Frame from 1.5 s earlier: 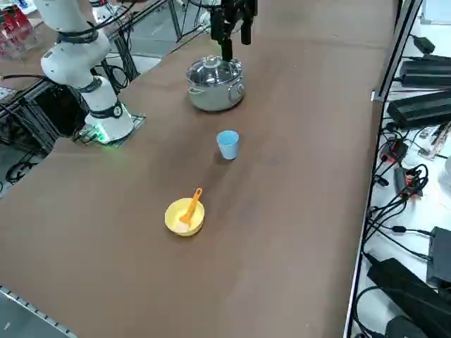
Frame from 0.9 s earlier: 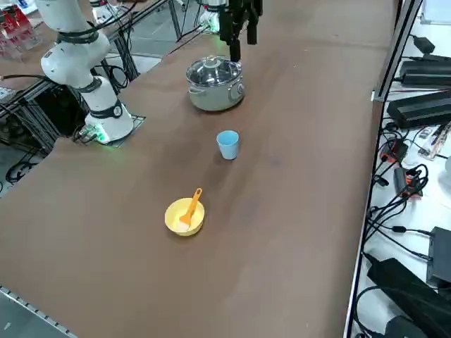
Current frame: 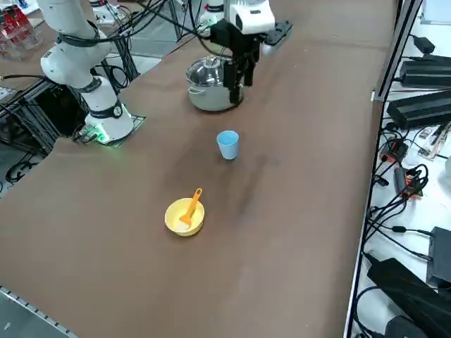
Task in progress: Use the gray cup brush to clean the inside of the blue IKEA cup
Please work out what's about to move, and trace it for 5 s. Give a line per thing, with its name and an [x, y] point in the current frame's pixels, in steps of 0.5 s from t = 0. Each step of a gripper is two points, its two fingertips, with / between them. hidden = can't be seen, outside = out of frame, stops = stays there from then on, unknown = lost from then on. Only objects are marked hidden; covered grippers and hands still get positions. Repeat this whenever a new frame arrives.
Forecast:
gripper: [233, 104]/[247, 87] [215, 133]/[230, 119] [195, 155]/[214, 146] [196, 171]/[213, 165] [196, 182]/[210, 178] [198, 186]/[210, 183] [198, 191]/[208, 189] [197, 193]/[206, 192] [196, 194]/[204, 193] [195, 195]/[203, 194] [194, 196]/[201, 195]

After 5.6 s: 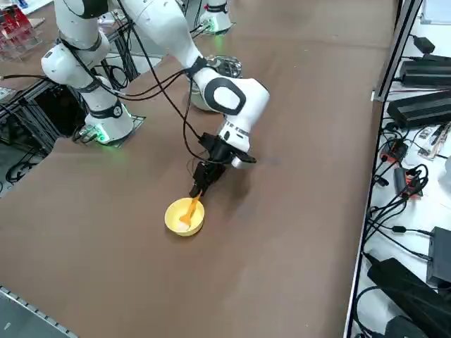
orange brush with white bristles: [190, 212] [190, 212] [189, 211] [188, 211] [190, 199] [198, 173] [218, 139] [226, 128] [233, 118] [231, 120] [226, 127]
gripper: [193, 196]/[199, 196] [194, 196]/[198, 196] [195, 196]/[196, 196] [193, 194]/[194, 194] [195, 183]/[196, 183] [200, 150]/[201, 150] [218, 119]/[219, 119] [232, 103]/[232, 102] [235, 98]/[235, 97] [229, 105]/[230, 104] [225, 112]/[226, 112]

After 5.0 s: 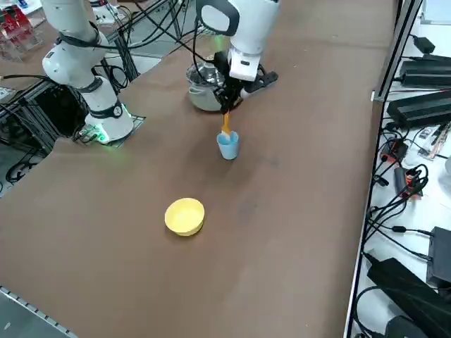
orange brush with white bristles: [226, 127] [228, 130] [230, 132] [231, 133] [231, 133] [230, 132] [226, 132] [227, 135] stops
gripper: [225, 112]/[226, 112] [227, 119]/[227, 119] [230, 120]/[230, 119] [231, 118]/[232, 117] [232, 117]/[232, 116] [230, 115]/[231, 115] [226, 116]/[227, 116] [223, 122]/[223, 122] [227, 123]/[228, 123] [231, 121]/[232, 120] [233, 117]/[234, 117]

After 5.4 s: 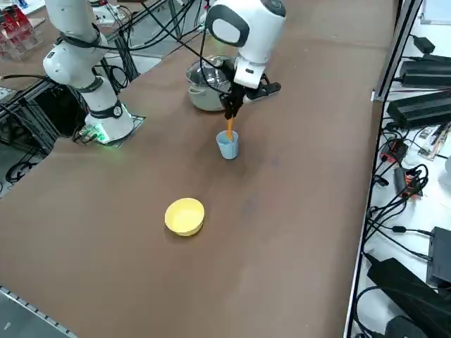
gripper: [230, 117]/[230, 117] [226, 122]/[226, 121] [225, 124]/[226, 124] [229, 123]/[230, 123] [234, 121]/[235, 120] [235, 117]/[236, 117] [230, 119]/[231, 118] [225, 125]/[226, 125] [228, 125]/[229, 125] [232, 123]/[232, 123] [239, 117]/[239, 117]

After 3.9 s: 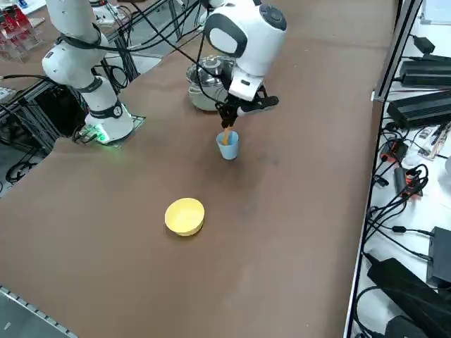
orange brush with white bristles: [225, 141] [230, 137] [236, 133] [230, 138] [213, 151] [195, 164] [185, 181] [183, 200] [185, 202] [187, 204] [190, 204]
gripper: [227, 126]/[227, 125] [231, 123]/[231, 123] [237, 119]/[237, 118] [236, 113]/[237, 113] [222, 115]/[222, 115] [196, 141]/[197, 140] [182, 165]/[182, 164] [183, 181]/[183, 181] [184, 187]/[184, 186] [186, 187]/[187, 186] [182, 189]/[194, 181]

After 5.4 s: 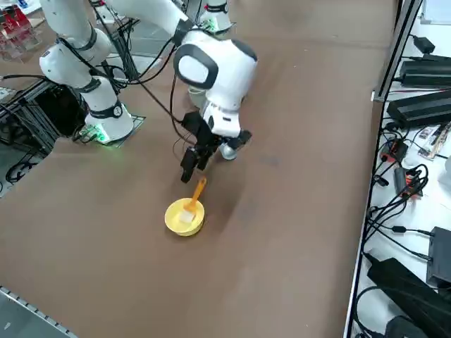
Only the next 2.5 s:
gripper: [185, 180]/[201, 169] [196, 158]/[213, 147] [215, 122]/[234, 110] [227, 84]/[247, 70] [211, 52]/[234, 37] [195, 43]/[217, 29]

